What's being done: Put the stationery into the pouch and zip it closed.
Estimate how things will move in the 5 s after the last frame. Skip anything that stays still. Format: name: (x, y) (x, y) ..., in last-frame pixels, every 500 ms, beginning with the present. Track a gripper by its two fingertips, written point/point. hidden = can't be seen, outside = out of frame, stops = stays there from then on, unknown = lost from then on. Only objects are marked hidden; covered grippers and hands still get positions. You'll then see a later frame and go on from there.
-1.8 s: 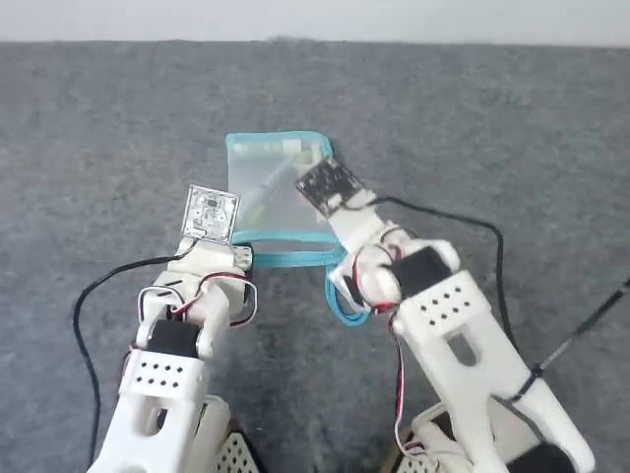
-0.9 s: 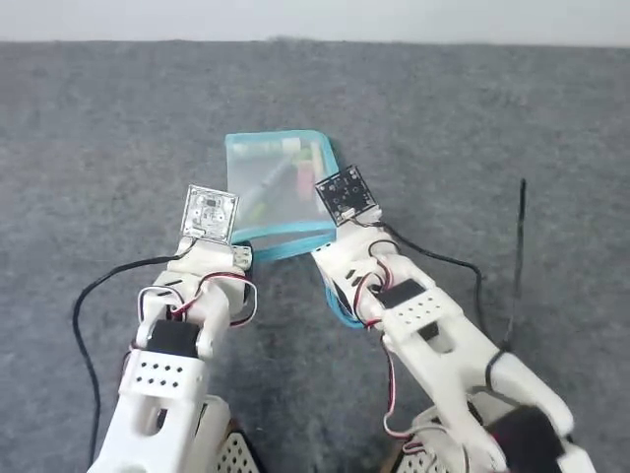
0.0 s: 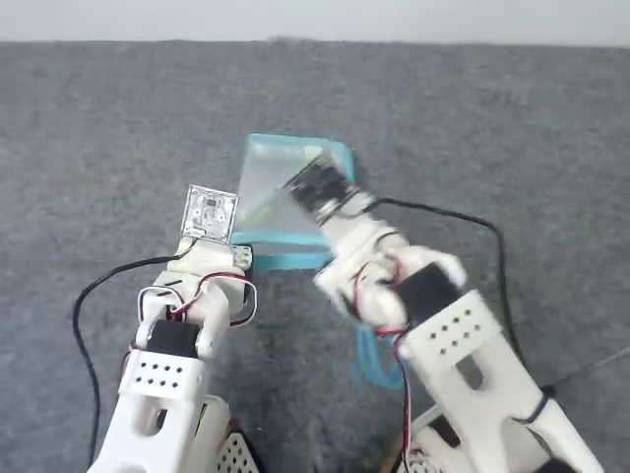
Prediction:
translucent blue zipper pouch: (295, 203) (303, 210) (304, 212) (304, 212) (302, 211) (301, 209) (301, 206) (300, 203) (281, 182) (286, 142) (282, 159)
white glue stick: (289, 152) (309, 157) (313, 159) (313, 159) (311, 158) (310, 157) (310, 157) (310, 157) hidden hidden hidden
blue-grey pen: (278, 191) (288, 195) (290, 196) (290, 196) (289, 196) (287, 195) (287, 194) (287, 193) hidden hidden hidden
green marker: (290, 193) (302, 197) (304, 198) (304, 198) (302, 198) (301, 197) (301, 196) (300, 195) hidden hidden hidden
left gripper: (227, 239)/(235, 241) (230, 240)/(238, 242) (230, 240)/(238, 242) (230, 240)/(238, 242) (229, 240)/(237, 242) (228, 240)/(236, 242) (227, 239)/(235, 241) (227, 239)/(234, 241) (204, 222)/(236, 224) (207, 236)/(259, 233) (235, 241)/(289, 248)
right gripper: (322, 237)/(331, 231) (287, 260)/(309, 244) (329, 270)/(378, 236) (326, 265)/(384, 221) (321, 270)/(378, 223) (320, 271)/(369, 227) (319, 262)/(355, 229) (319, 253)/(340, 230) (306, 200)/(317, 191) (309, 175)/(318, 169) (303, 199)/(312, 192)

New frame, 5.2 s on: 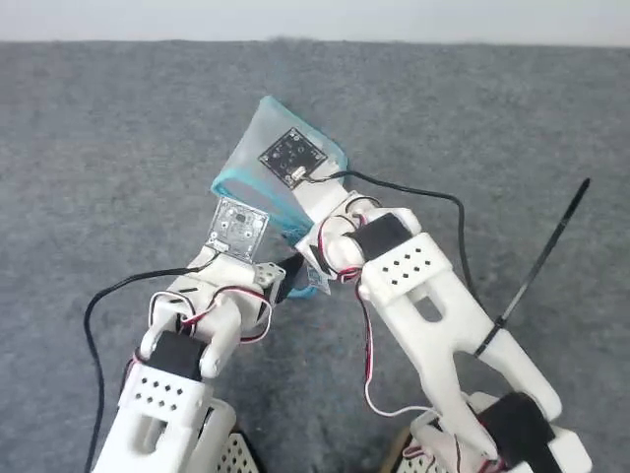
translucent blue zipper pouch: (280, 171) (284, 175) (288, 177) (292, 173) (292, 177) (294, 179) (312, 185) (332, 187) (353, 186) (375, 185) (393, 209)
white glue stick: hidden hidden hidden hidden hidden (313, 137) (330, 137) (347, 137) (365, 136) (382, 135) (391, 144)
blue-grey pen: hidden hidden hidden hidden hidden hidden (305, 175) (318, 175) (340, 175) (361, 175) (379, 195)
green marker: hidden hidden hidden hidden hidden hidden hidden hidden hidden (378, 177) (393, 193)
left gripper: (248, 241)/(301, 253) (239, 237)/(269, 244) (235, 235)/(251, 241) (255, 241)/(282, 257) (274, 246)/(300, 257) (273, 245)/(281, 250) (243, 238)/(252, 241) (237, 237)/(250, 240) (246, 239)/(266, 245) (256, 240)/(282, 249) (256, 241)/(293, 253)
right gripper: (299, 213)/(308, 206) (305, 216)/(314, 209) (310, 217)/(319, 210) (314, 213)/(323, 207) (315, 217)/(323, 210) (313, 223)/(322, 217) (334, 222)/(343, 216) (355, 223)/(364, 217) (375, 225)/(384, 220) (396, 227)/(405, 223) (411, 236)/(438, 227)

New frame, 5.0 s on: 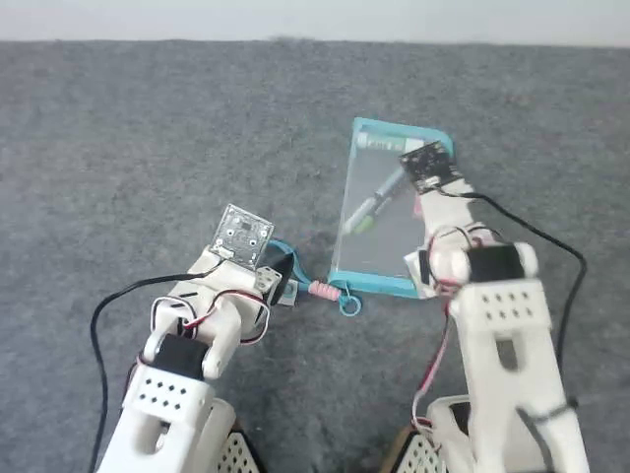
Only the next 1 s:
left gripper: (256, 241)/(293, 253) (230, 256)/(275, 262) (205, 271)/(256, 271)
right gripper: (411, 236)/(438, 227) (412, 273)/(434, 264) (413, 309)/(430, 301)

